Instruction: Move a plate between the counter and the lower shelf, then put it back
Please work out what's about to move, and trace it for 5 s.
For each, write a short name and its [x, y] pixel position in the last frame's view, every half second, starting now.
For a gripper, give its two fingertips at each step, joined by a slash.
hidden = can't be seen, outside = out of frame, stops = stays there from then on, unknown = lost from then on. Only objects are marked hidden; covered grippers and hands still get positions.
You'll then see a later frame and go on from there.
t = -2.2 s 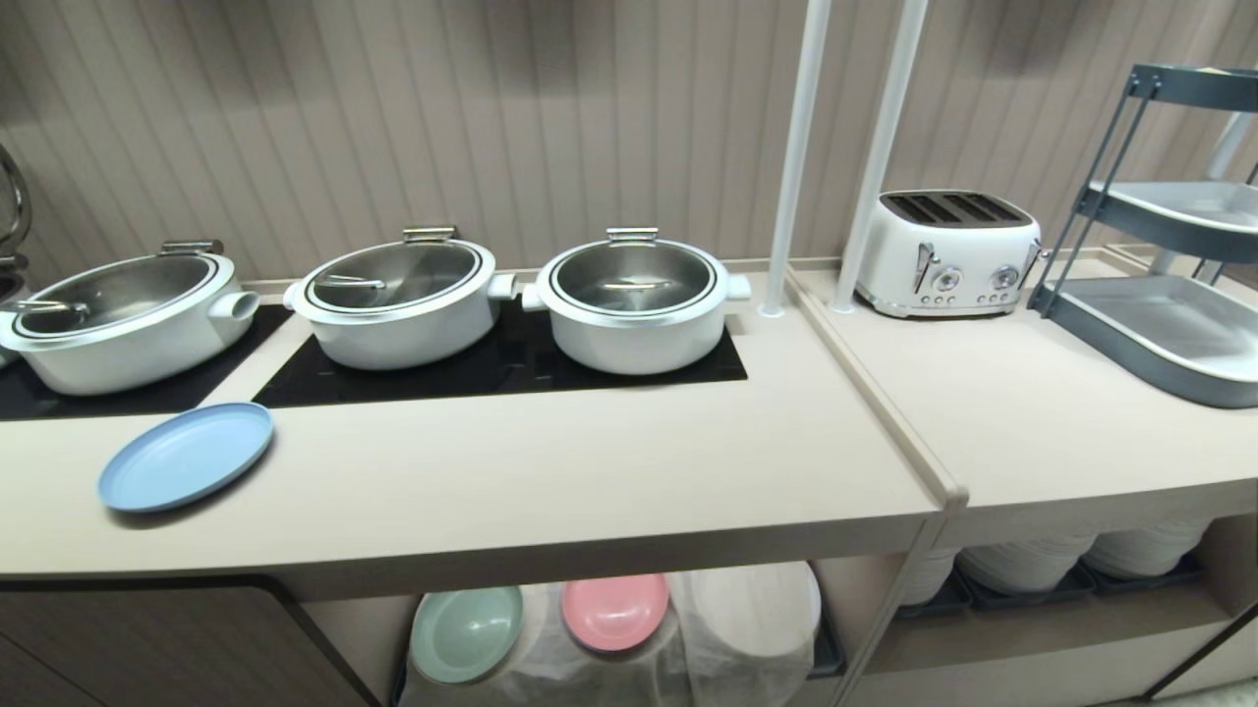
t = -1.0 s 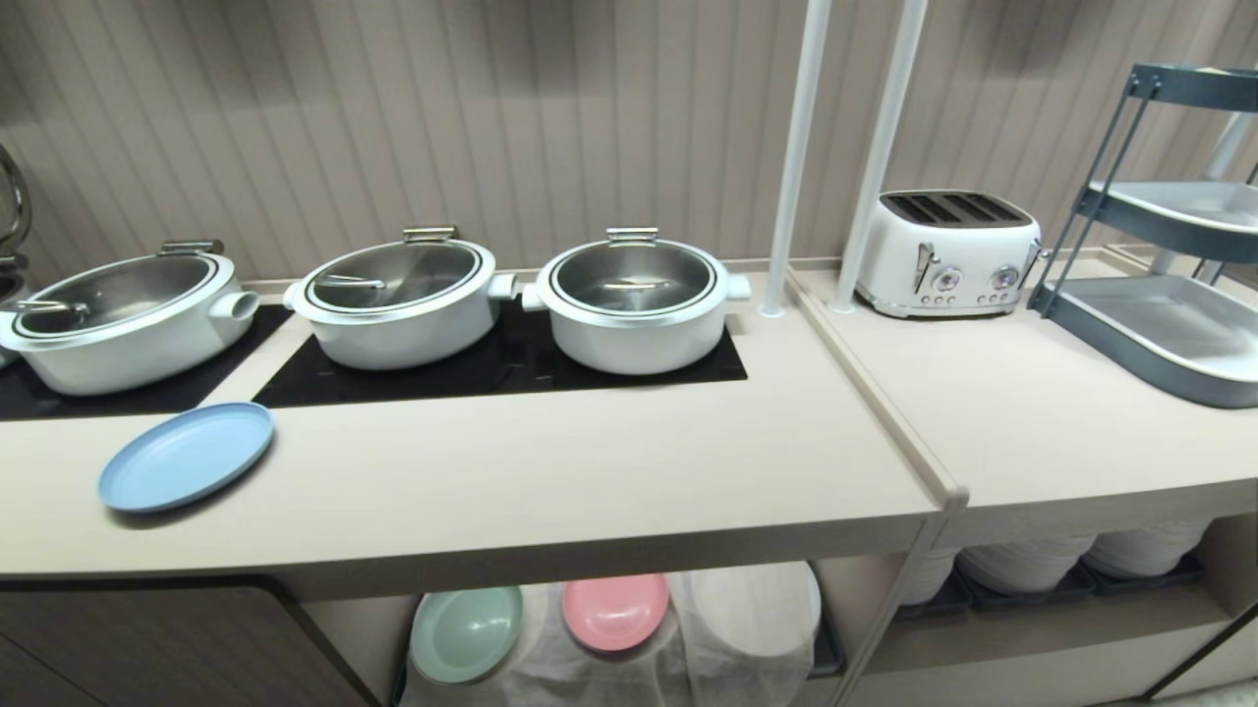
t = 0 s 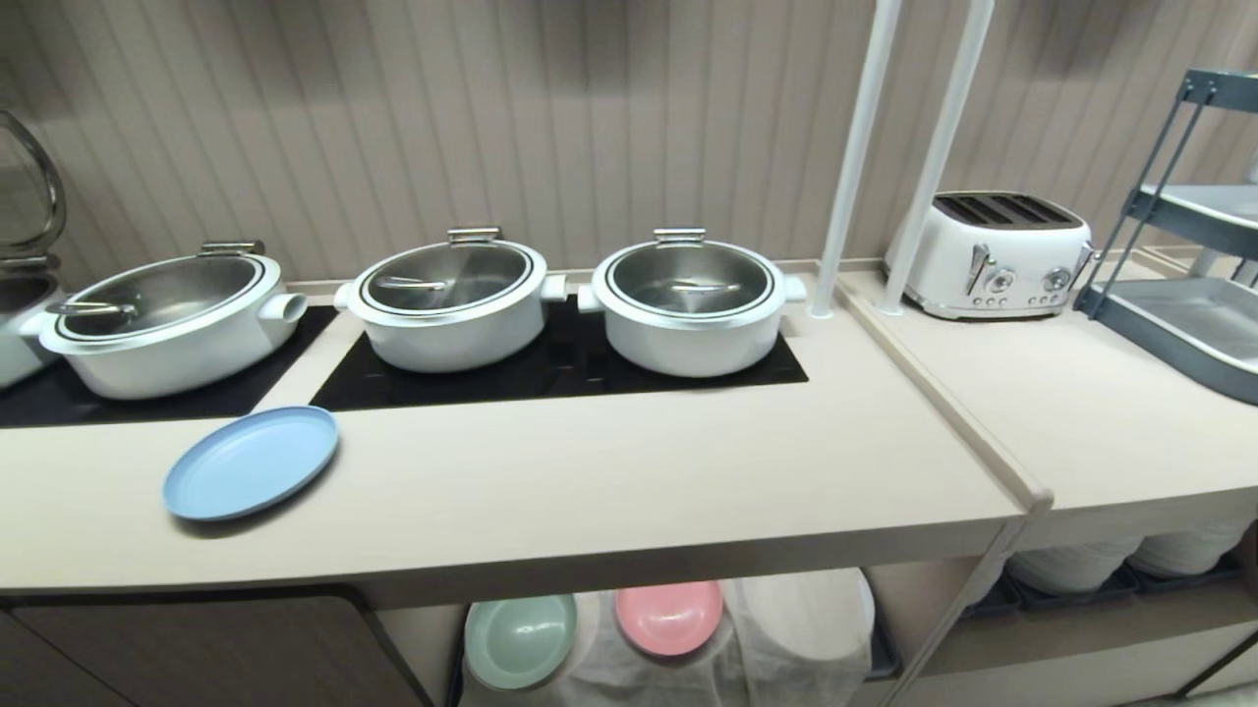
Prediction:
blue plate: [252, 464] [324, 465] [399, 465] [463, 467] [476, 467] stops
robot's left gripper: outside outside outside outside outside outside outside outside [89, 641]/[93, 641] [241, 527]/[245, 526] [326, 497]/[329, 496]

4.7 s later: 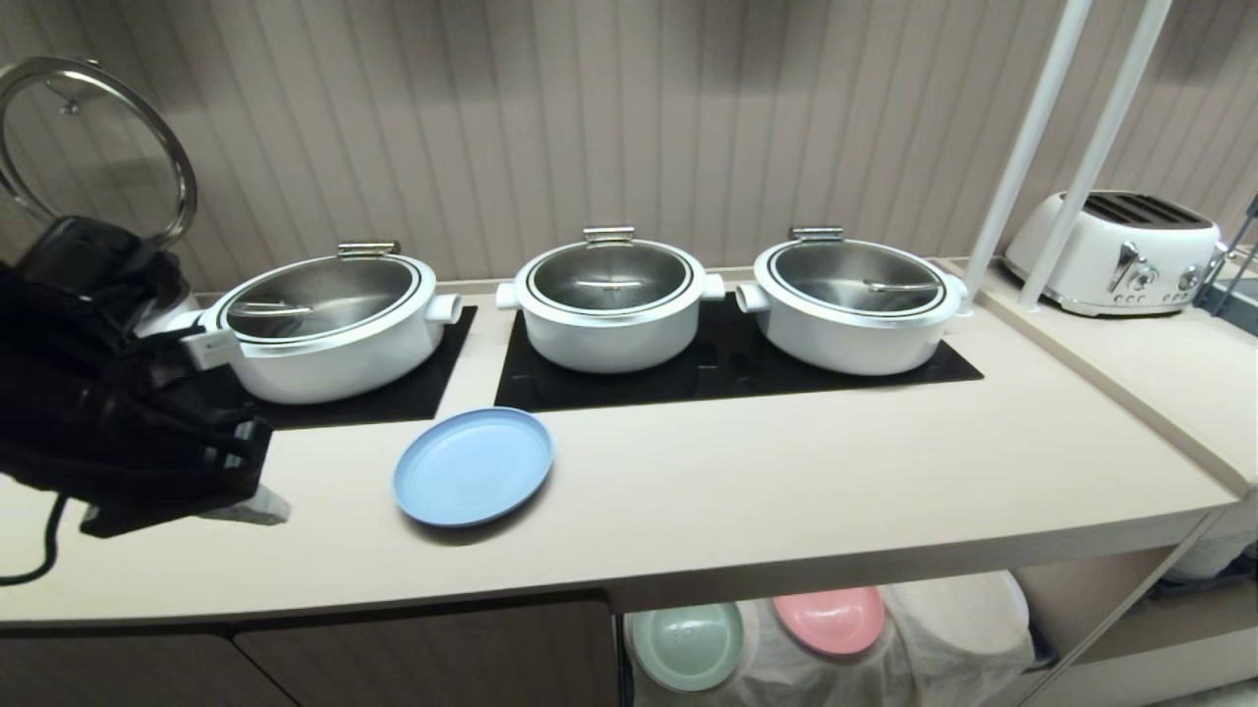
robot's left gripper: [278, 515]/[282, 514] [343, 485]/[347, 484] [384, 471]/[387, 470] [366, 473]/[411, 462] [350, 466]/[419, 454] [358, 479]/[434, 467] [365, 476]/[441, 465] [379, 476]/[434, 468] [402, 474]/[405, 474] [398, 473]/[402, 472] [392, 492]/[396, 491]

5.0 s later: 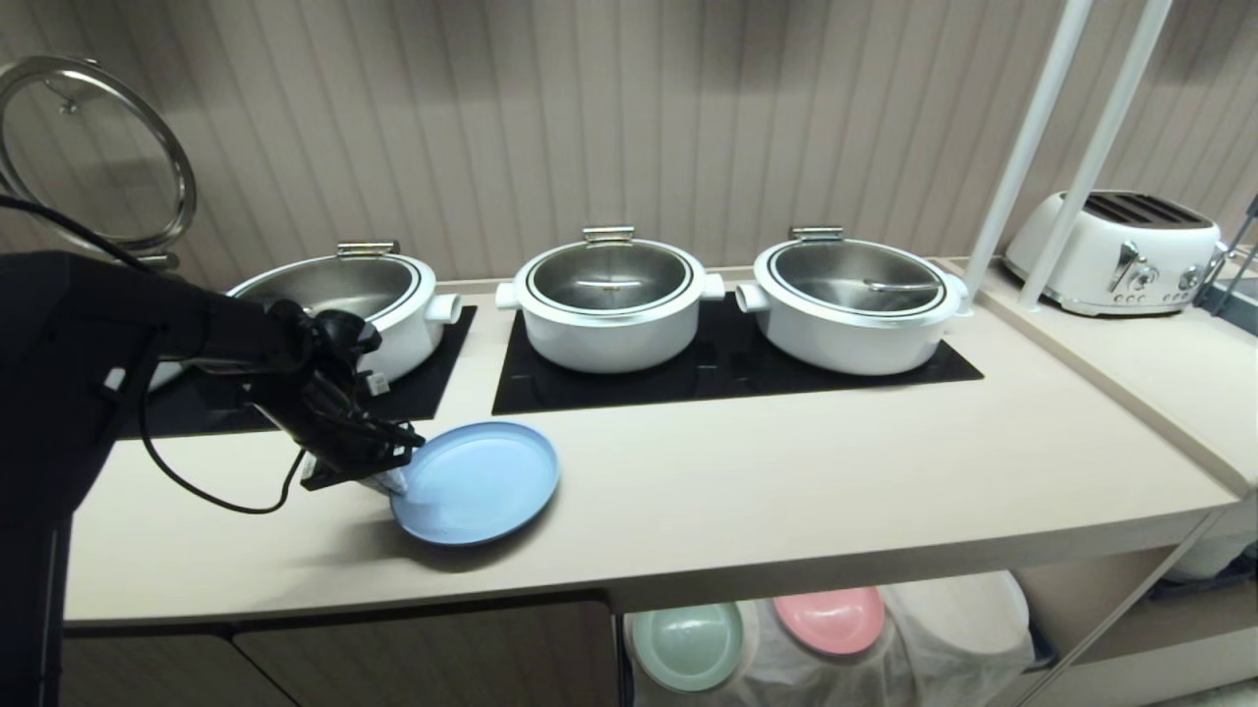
blue plate: [474, 483] [459, 495] [415, 540] [380, 618] [370, 684] [371, 705] stops
robot's left gripper: [392, 492]/[396, 491] [377, 507]/[382, 505] [308, 558]/[313, 555] [253, 647]/[259, 643] outside outside stops

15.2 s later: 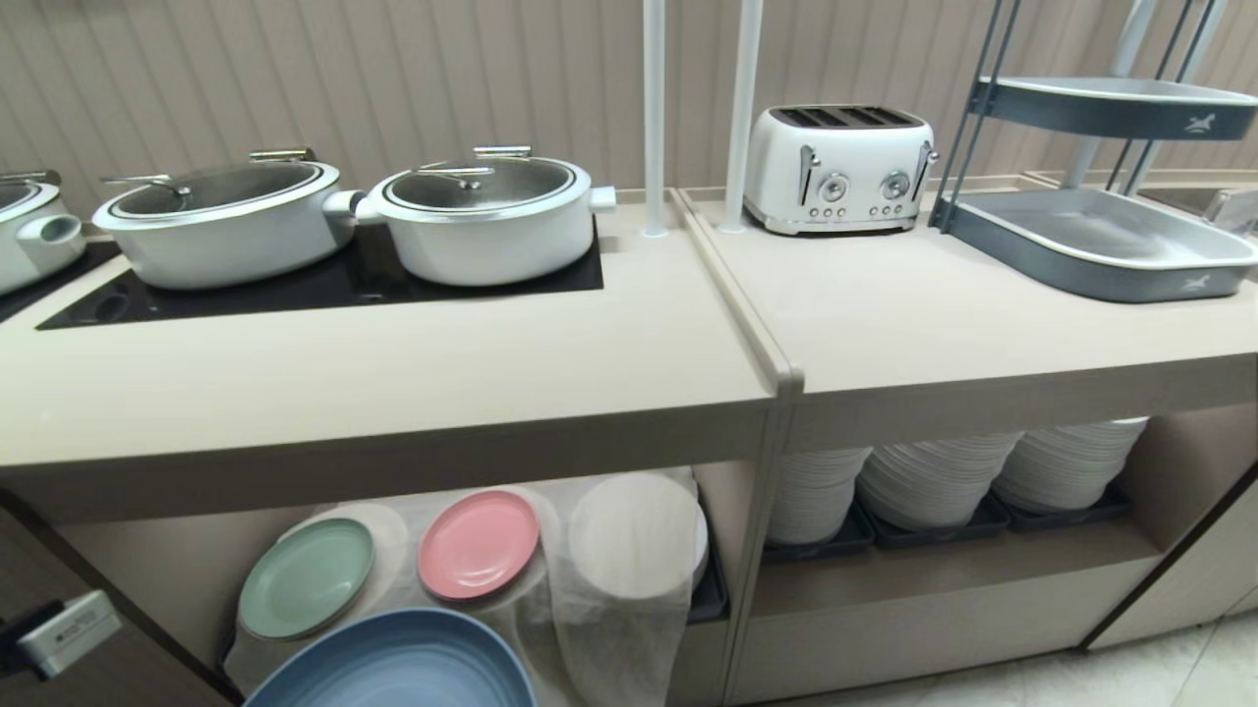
blue plate: [375, 705] [375, 705] [375, 705] [375, 705] [375, 705] [376, 705] [380, 705] [403, 688] [433, 661] [488, 588] [531, 558]
robot's left gripper: outside outside outside outside outside outside outside outside [297, 695]/[303, 693] [368, 602]/[373, 600] [449, 558]/[454, 555]

